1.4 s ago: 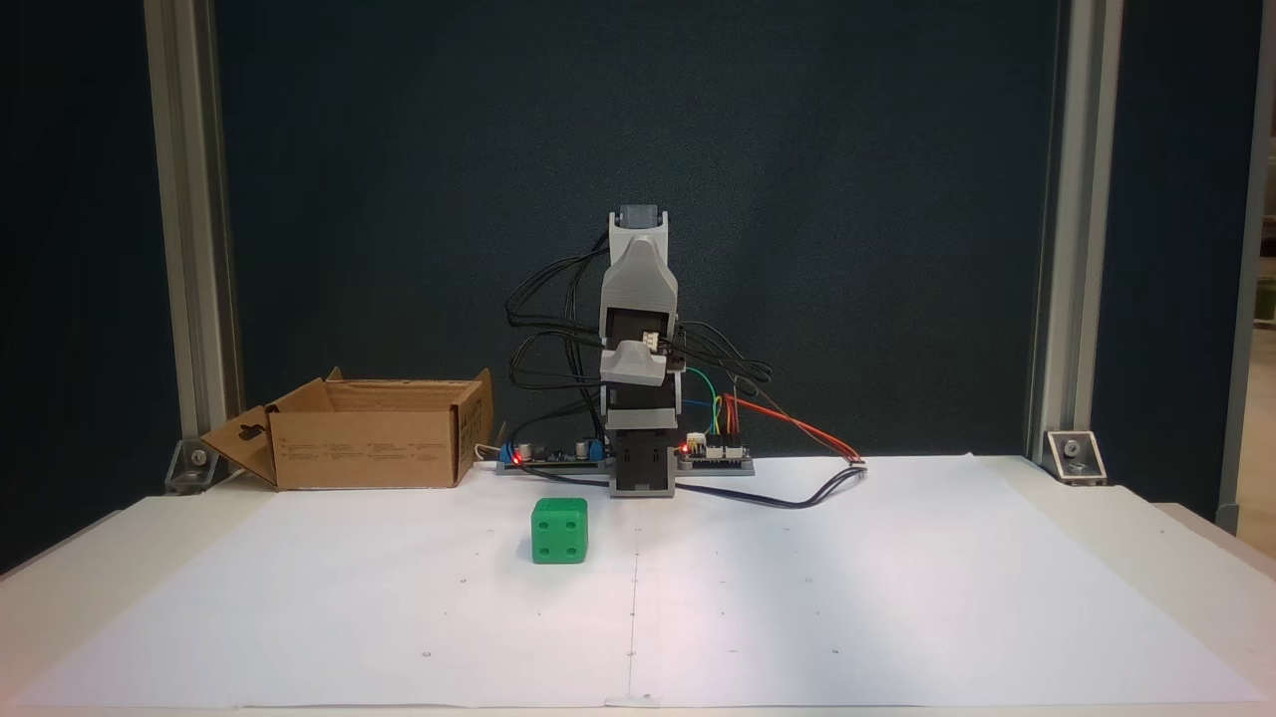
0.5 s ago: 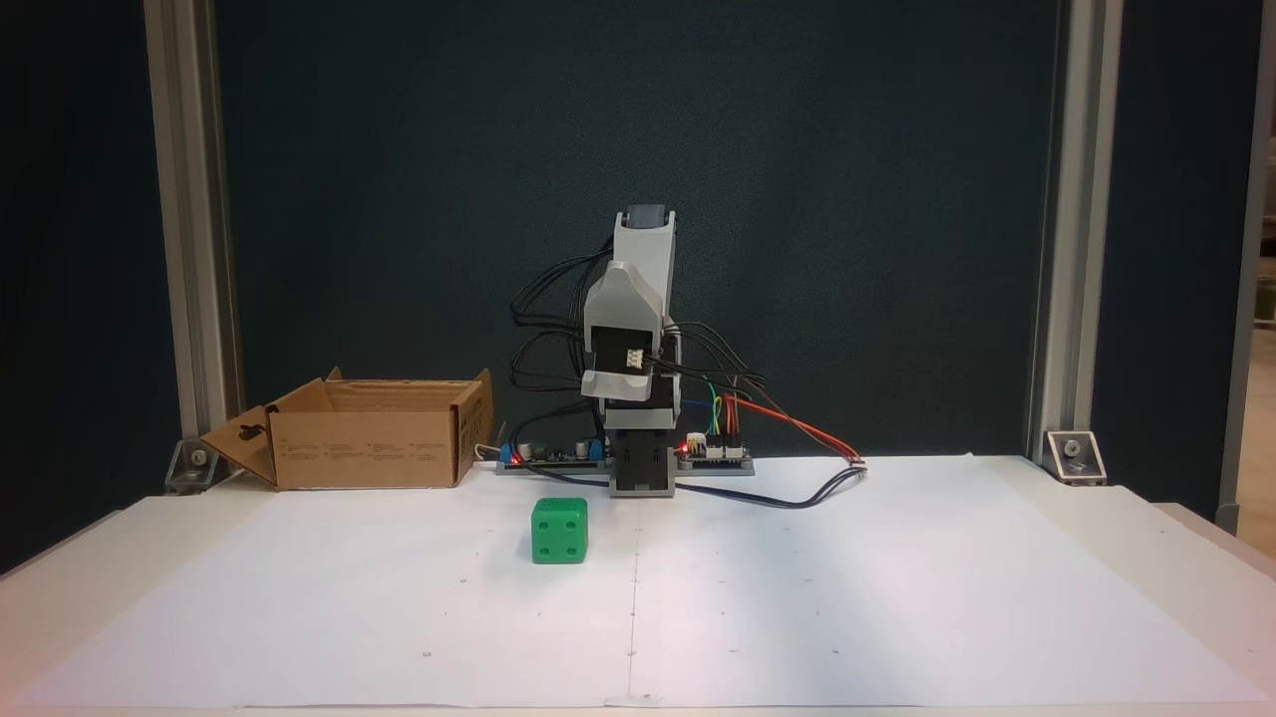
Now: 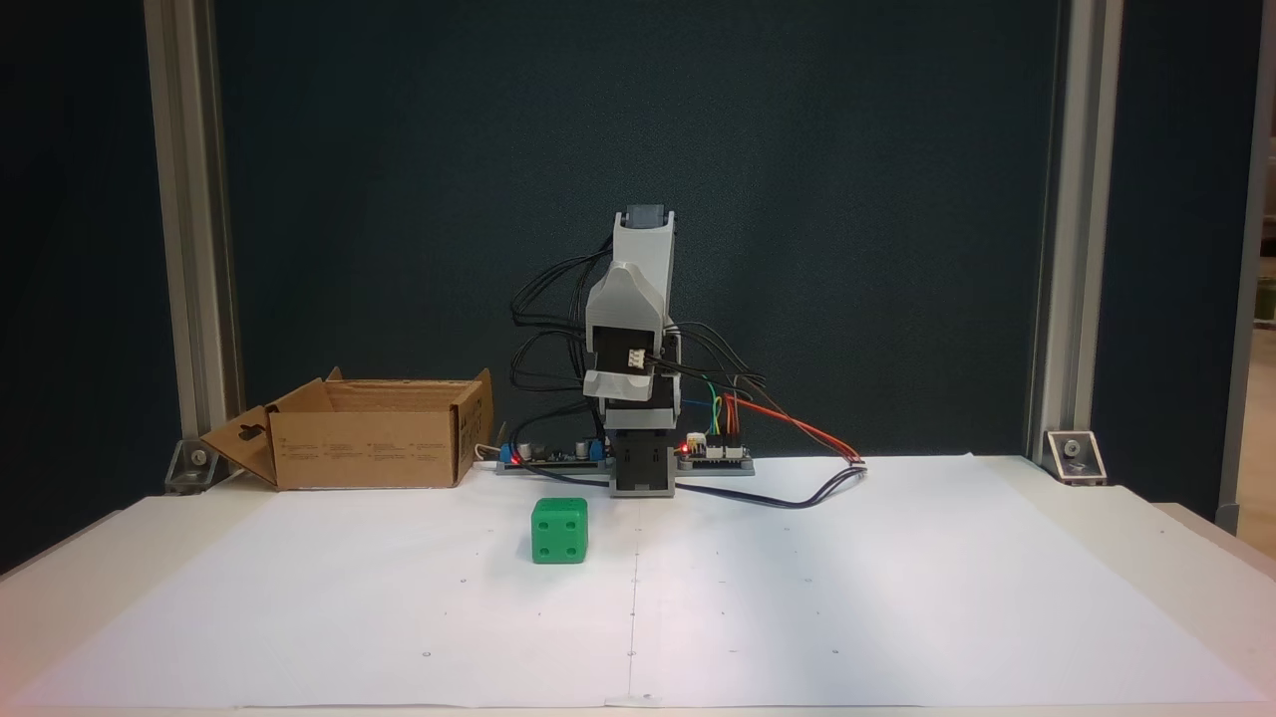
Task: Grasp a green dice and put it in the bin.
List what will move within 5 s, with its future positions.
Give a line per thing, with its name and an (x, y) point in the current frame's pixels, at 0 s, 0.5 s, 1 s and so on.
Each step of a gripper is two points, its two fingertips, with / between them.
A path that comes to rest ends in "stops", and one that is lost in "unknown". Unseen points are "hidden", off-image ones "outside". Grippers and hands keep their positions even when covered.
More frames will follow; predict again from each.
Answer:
robot gripper: (622, 265)/(606, 380) (623, 272)/(609, 387) (624, 278)/(611, 394) (618, 314)/(611, 398) (607, 368)/(608, 402) (596, 415)/(604, 408) (585, 431)/(595, 425) (575, 446)/(586, 443) (570, 452)/(582, 450) (564, 474)/(576, 466) (556, 484)/(570, 474)

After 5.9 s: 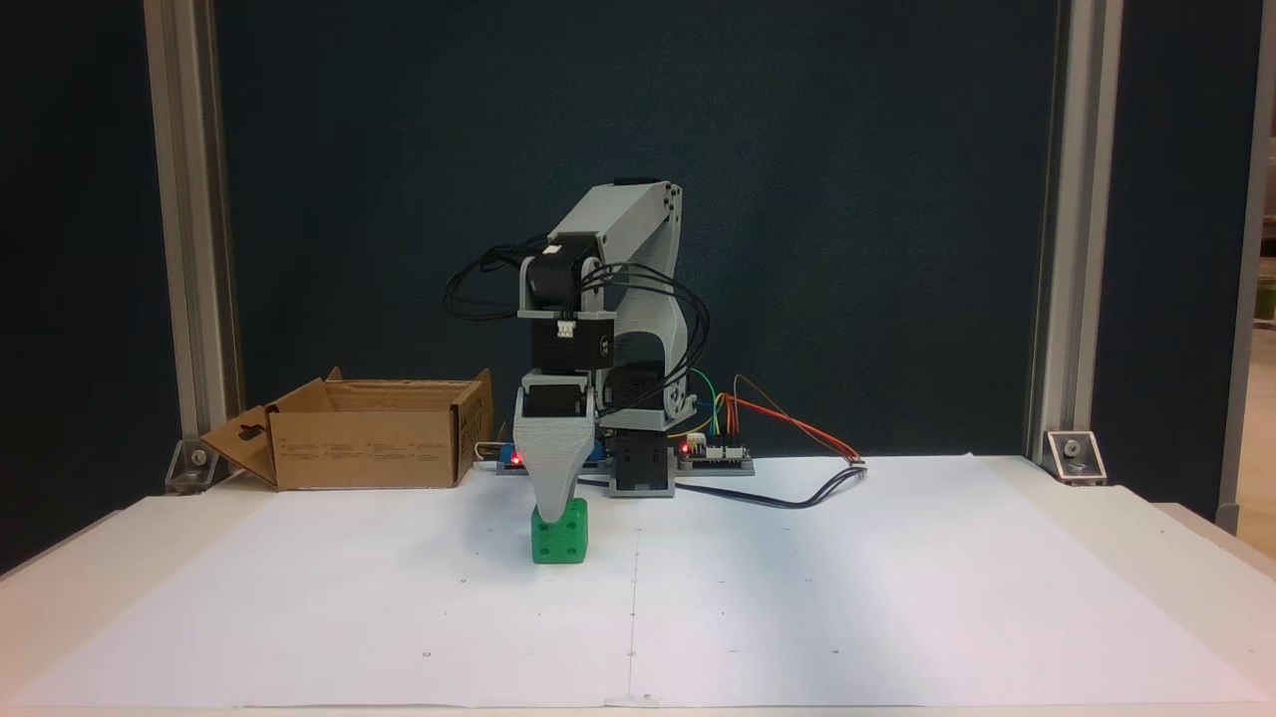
green dice: (560, 530) (560, 530) (560, 530) (560, 529) (552, 511) (514, 425) (475, 339) hidden hidden hidden hidden
robot gripper: (550, 520)/(566, 506) (551, 539)/(567, 519) (552, 558)/(568, 531) (550, 561)/(568, 533) (538, 541)/(561, 516) (487, 447)/(527, 438) (437, 353)/(492, 361) (391, 367)/(456, 379) (346, 382)/(419, 397) (358, 374)/(425, 406) (456, 335)/(496, 399)

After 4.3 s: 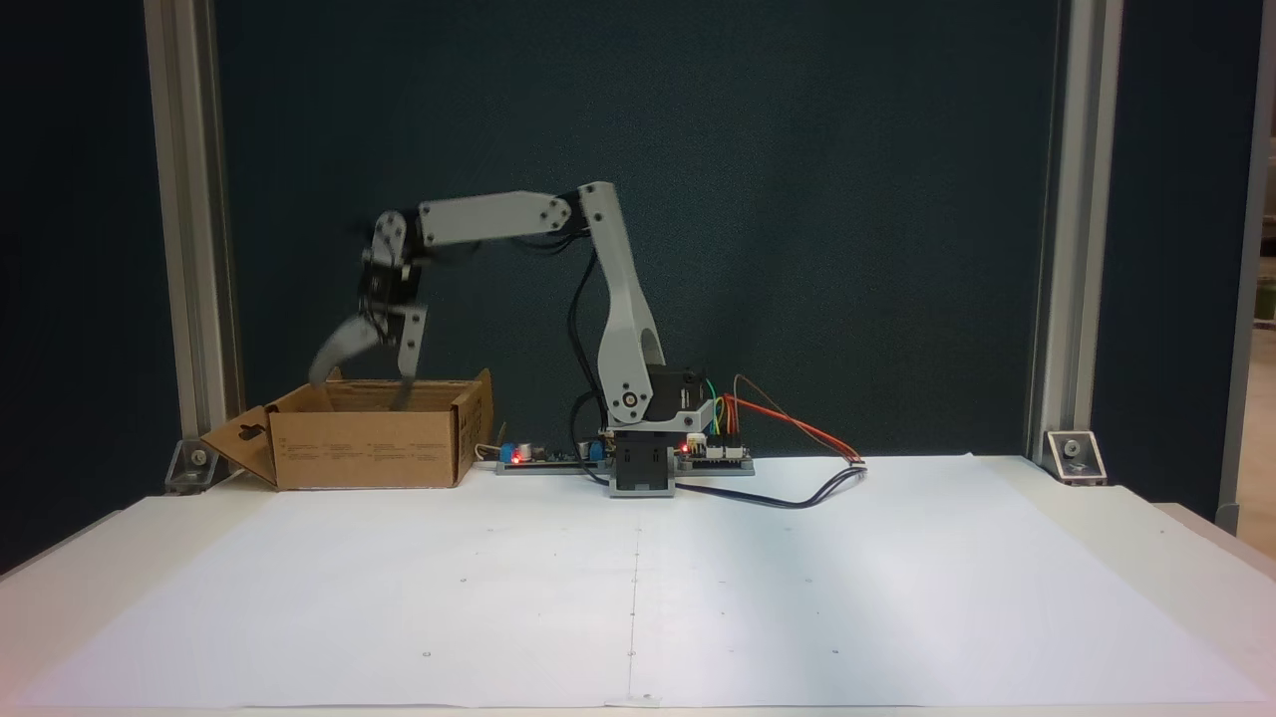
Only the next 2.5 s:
robot gripper: (319, 390)/(397, 408) (417, 351)/(468, 402) (514, 311)/(539, 395) (596, 280)/(598, 394) (613, 284)/(608, 410) (618, 281)/(616, 408)

